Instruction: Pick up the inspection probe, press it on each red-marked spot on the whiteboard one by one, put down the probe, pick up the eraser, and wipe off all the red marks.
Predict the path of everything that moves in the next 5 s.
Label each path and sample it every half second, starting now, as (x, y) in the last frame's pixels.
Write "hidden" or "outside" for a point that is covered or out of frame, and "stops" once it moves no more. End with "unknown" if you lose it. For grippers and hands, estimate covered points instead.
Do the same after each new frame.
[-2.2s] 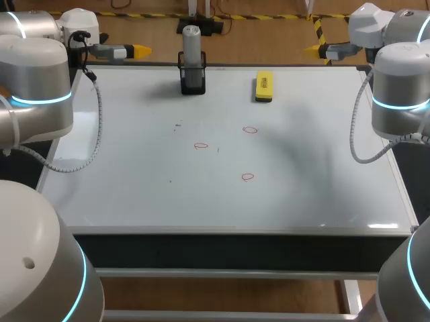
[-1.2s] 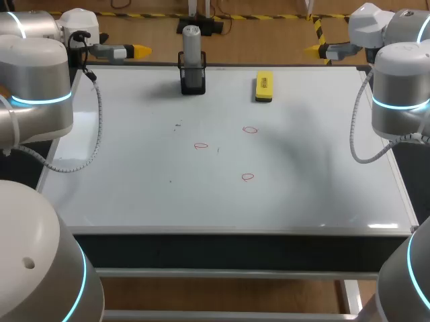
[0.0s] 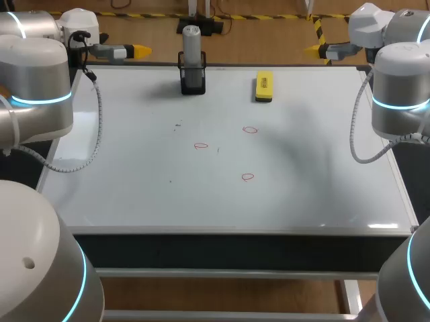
grey cylindrical inspection probe: (193, 57) (193, 57) (193, 57) (193, 57) (193, 57) (193, 57) (193, 57) (193, 57) (193, 56) (193, 52) (192, 40)
robot's left gripper: (127, 42) (127, 42) (136, 45) (154, 43) (178, 41) (194, 38) (202, 37) (203, 41) (203, 41) (203, 39) (202, 24)

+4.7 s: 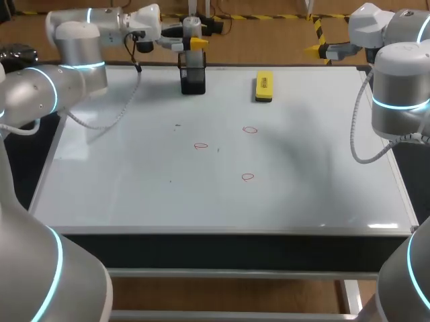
grey cylindrical inspection probe: (193, 49) (191, 34) (184, 22) (151, 35) (118, 48) (114, 64) (111, 76) stops
robot's left gripper: (203, 33) (201, 19) outside (163, 6) (127, 32) (117, 55) (118, 58) stops
robot's right gripper: (326, 36) (326, 36) (326, 36) (326, 36) (326, 36) (326, 36) (326, 36) (299, 30) (285, 43) (284, 42) (269, 57)

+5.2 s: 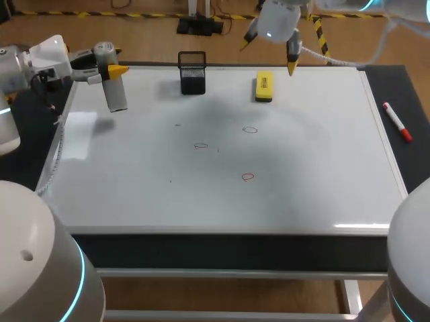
yellow whiteboard eraser: (264, 87) (264, 87) (264, 87) (264, 87) (264, 87) (263, 86) (267, 83) (282, 78) (297, 73) (313, 74) (331, 77)
robot's right gripper: (266, 63) (267, 72) (263, 75) (262, 83) (265, 88) (262, 85) (262, 83) (273, 76) (297, 71) (325, 77) (336, 78)

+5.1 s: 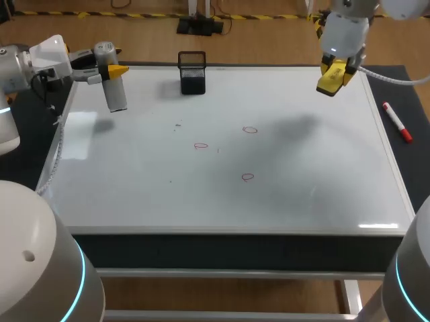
grey cylindrical inspection probe: (112, 77) (135, 80) (159, 84) (180, 98) (193, 113) (196, 115) (197, 115) (197, 114) (190, 108) (151, 91) (125, 86)
robot's left gripper: (118, 58) (123, 58) (167, 66) (193, 82) (203, 96) (208, 99) (209, 102) (209, 102) (203, 93) (157, 71) (131, 69)

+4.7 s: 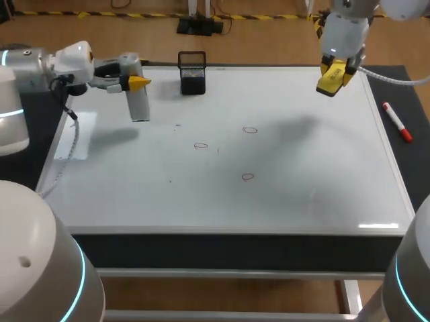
grey cylindrical inspection probe: (135, 87) (118, 85) stops
yellow whiteboard eraser: (334, 78) (334, 78) (334, 78) (306, 92) (253, 116) (228, 126) (202, 136) (191, 142) (190, 145) (196, 144) (210, 140)
robot's left gripper: (143, 69) (126, 67) stops
robot's right gripper: (336, 78) (336, 78) (336, 78) (308, 91) (254, 115) (219, 129) (201, 136) (189, 140) (191, 143) (195, 143) (214, 139)

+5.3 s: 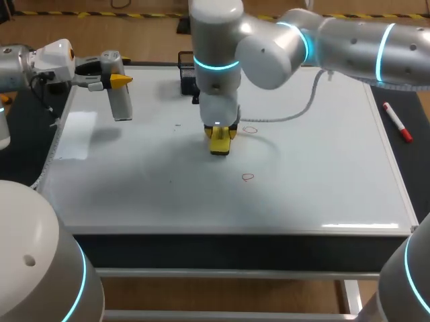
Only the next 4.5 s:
yellow whiteboard eraser: (220, 138) (232, 114) (205, 125) (192, 138) (192, 143) (198, 144) (212, 142) (224, 129) (252, 100) (295, 89)
robot's right gripper: (222, 135) (233, 113) (201, 124) (191, 136) (192, 141) (198, 143) (214, 140) (224, 130) (246, 101) (297, 87)

